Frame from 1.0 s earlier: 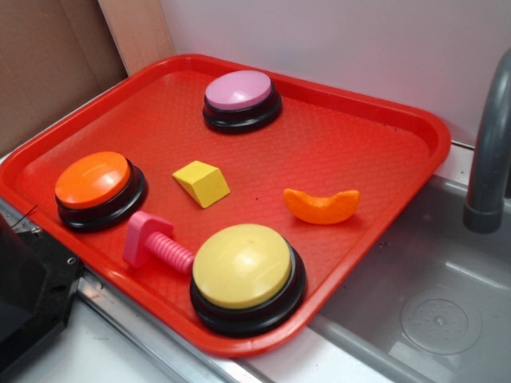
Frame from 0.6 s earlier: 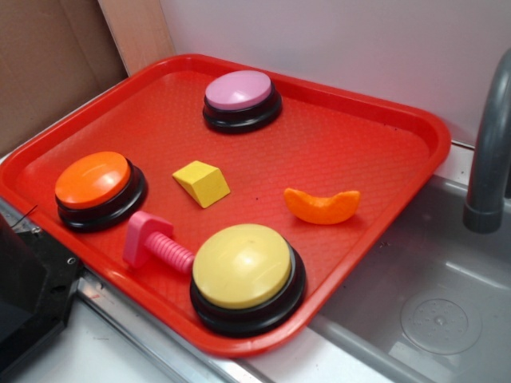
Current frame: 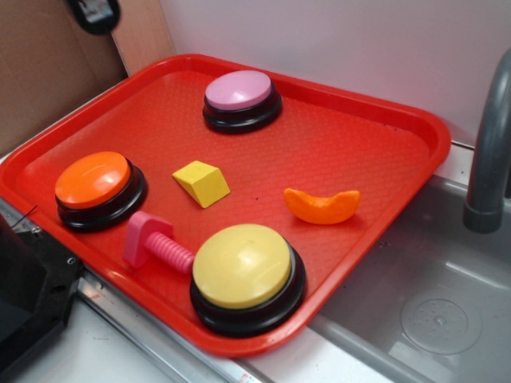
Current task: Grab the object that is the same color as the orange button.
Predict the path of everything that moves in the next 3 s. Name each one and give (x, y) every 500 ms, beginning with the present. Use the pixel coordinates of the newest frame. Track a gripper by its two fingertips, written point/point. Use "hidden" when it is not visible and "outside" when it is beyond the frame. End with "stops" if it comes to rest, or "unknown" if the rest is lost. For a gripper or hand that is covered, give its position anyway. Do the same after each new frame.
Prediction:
orange toy fruit slice: (322, 207) (322, 207) (322, 207) (321, 206) (316, 199) (269, 177) (235, 102)
robot's right gripper: (95, 22)/(113, 41) (244, 87)/(256, 128) (317, 170)/(329, 217) (335, 199)/(343, 247) (330, 208)/(335, 236) (291, 187)/(300, 209) (213, 58)/(233, 66)

